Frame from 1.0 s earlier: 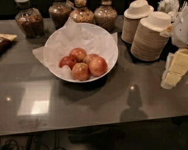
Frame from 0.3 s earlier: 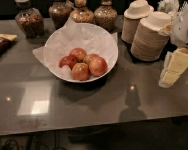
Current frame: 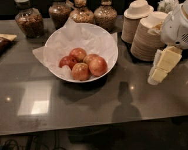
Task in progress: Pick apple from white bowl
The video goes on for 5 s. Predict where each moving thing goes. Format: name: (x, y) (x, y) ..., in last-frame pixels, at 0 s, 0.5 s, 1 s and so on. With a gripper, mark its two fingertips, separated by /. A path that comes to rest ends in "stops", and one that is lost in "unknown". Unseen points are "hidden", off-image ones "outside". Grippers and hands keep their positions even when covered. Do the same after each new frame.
robot gripper with yellow fingers: (152, 82)/(149, 32) (149, 82)/(147, 31) (135, 79)/(137, 34) (120, 76)/(125, 37) (111, 75)/(116, 40) (107, 75)/(112, 43) (102, 75)/(107, 47) (99, 73)/(104, 49) (96, 70)/(100, 52) (95, 71)/(99, 53) (93, 73)/(98, 54)

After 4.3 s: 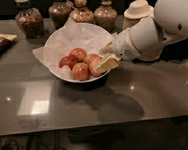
red-yellow apple: (98, 67) (98, 67) (98, 67) (98, 66) (98, 66) (97, 66) (97, 66) (96, 65) (93, 62) (95, 53) (96, 48)
robot gripper with yellow fingers: (95, 71)/(100, 52) (94, 72)/(98, 53) (92, 74)/(97, 54) (91, 76)/(96, 56) (91, 76)/(96, 56) (91, 74)/(96, 56) (91, 74)/(96, 57) (91, 73)/(95, 55) (88, 71)/(91, 52) (91, 64)/(91, 44) (95, 59)/(90, 37)

